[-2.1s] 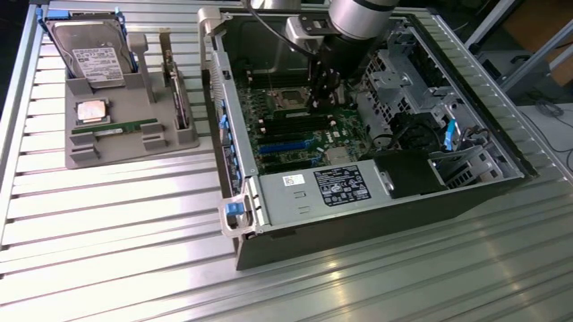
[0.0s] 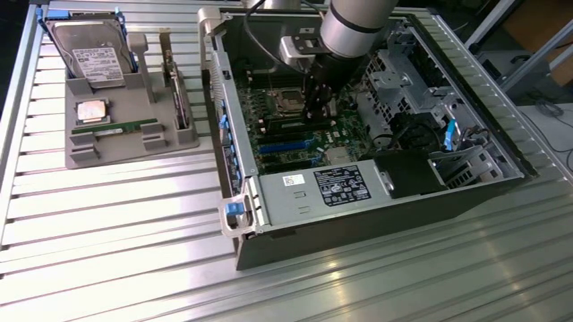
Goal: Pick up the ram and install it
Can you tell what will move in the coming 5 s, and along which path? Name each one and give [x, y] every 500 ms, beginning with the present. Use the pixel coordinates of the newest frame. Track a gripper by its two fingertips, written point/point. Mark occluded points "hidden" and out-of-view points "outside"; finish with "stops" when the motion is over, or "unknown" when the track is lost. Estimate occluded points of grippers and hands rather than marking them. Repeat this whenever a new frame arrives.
gripper: [289, 173]/[289, 174] [287, 173]/[287, 174] [287, 173]/[287, 174] [287, 173]/[287, 174] [287, 174]/[287, 175] [287, 174]/[287, 175] [287, 171]/[288, 175] [289, 166]/[290, 170] [295, 167]/[295, 167] [306, 166]/[306, 166] [315, 165]/[315, 165]

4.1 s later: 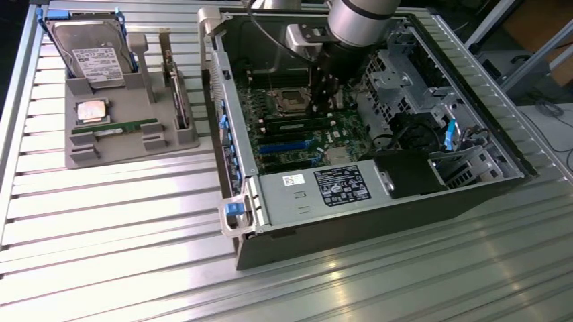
gripper: [297, 167]/[298, 167] [308, 166]/[308, 166] [318, 164]/[318, 164] [326, 163]/[326, 163] [330, 156]/[330, 156] [333, 150]/[333, 151] [333, 151]/[333, 151] [330, 155]/[330, 155] [327, 158]/[327, 158] [321, 162]/[321, 162] [317, 164]/[317, 164]

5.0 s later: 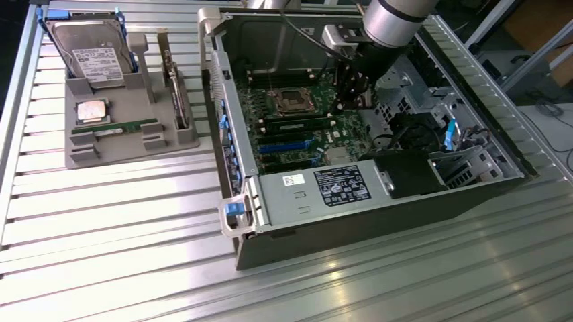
gripper: [317, 164]/[317, 164] [315, 167]/[315, 167] [314, 169]/[314, 169] [314, 170]/[314, 170] [315, 169]/[315, 169] [317, 163]/[317, 163] [302, 165]/[302, 165] [289, 167]/[289, 167] [280, 168]/[280, 168] [263, 172]/[263, 172] [260, 173]/[260, 173]

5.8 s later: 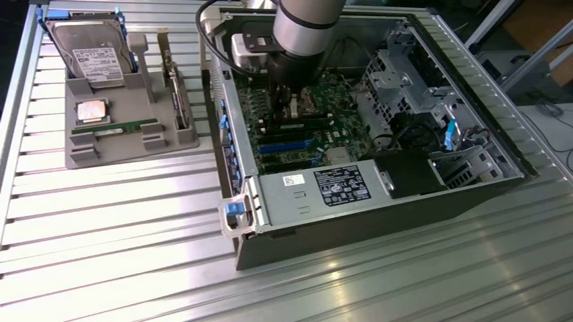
gripper: [258, 176]/[258, 176] [258, 178]/[258, 178] [258, 179]/[258, 179] [258, 180]/[258, 180] [259, 175]/[259, 175] [271, 172]/[271, 172] [285, 170]/[285, 170] [301, 166]/[301, 166] [312, 164]/[313, 164] [323, 162]/[323, 162] [329, 158]/[329, 158]

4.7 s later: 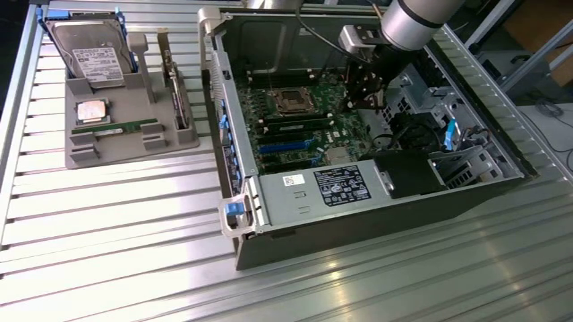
gripper: [327, 160]/[327, 160] [331, 156]/[331, 156] [335, 149]/[335, 149] [336, 146]/[336, 146] stops

